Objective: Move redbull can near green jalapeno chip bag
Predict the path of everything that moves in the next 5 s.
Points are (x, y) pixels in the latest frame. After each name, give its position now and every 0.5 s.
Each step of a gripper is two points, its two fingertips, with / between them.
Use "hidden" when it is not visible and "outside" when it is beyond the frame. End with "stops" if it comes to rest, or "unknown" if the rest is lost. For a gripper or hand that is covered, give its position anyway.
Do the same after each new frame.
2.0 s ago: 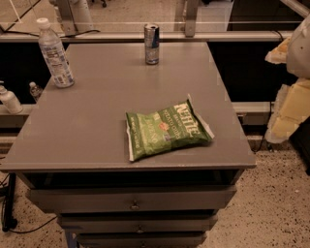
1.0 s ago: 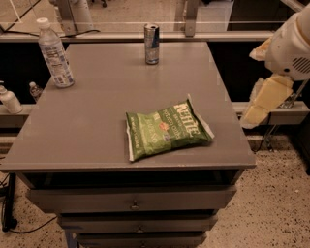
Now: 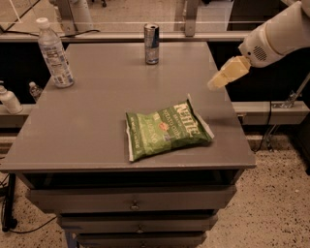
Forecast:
Red Bull can: (152, 44) (152, 44) (152, 44) (152, 44) (152, 44) (152, 44) (152, 44) (152, 44) (153, 43) (156, 41) (158, 39)
robot gripper with yellow fingers: (211, 86)/(240, 48) (208, 85)/(237, 48) (191, 73)/(218, 42) (170, 60)/(194, 34) (156, 58)/(177, 34) (148, 58)/(166, 36) (144, 58)/(160, 37) (140, 52)/(152, 37) (142, 48)/(151, 36) (145, 44)/(152, 35) (149, 41)/(153, 34)

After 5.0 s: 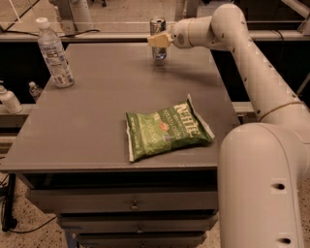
Red Bull can: (158, 39) (163, 38) (169, 37) (175, 47) (179, 63) (184, 74) (187, 78) (188, 77) (190, 76) stops
robot gripper with yellow fingers: (149, 41)/(153, 34) (154, 40)/(158, 33) (158, 39)/(162, 32) (165, 50)/(168, 41) (169, 66)/(172, 57) (174, 78)/(178, 67) (177, 81)/(182, 71) (177, 82)/(182, 71) (179, 83)/(185, 71) (181, 97)/(201, 67) (190, 99)/(216, 64)

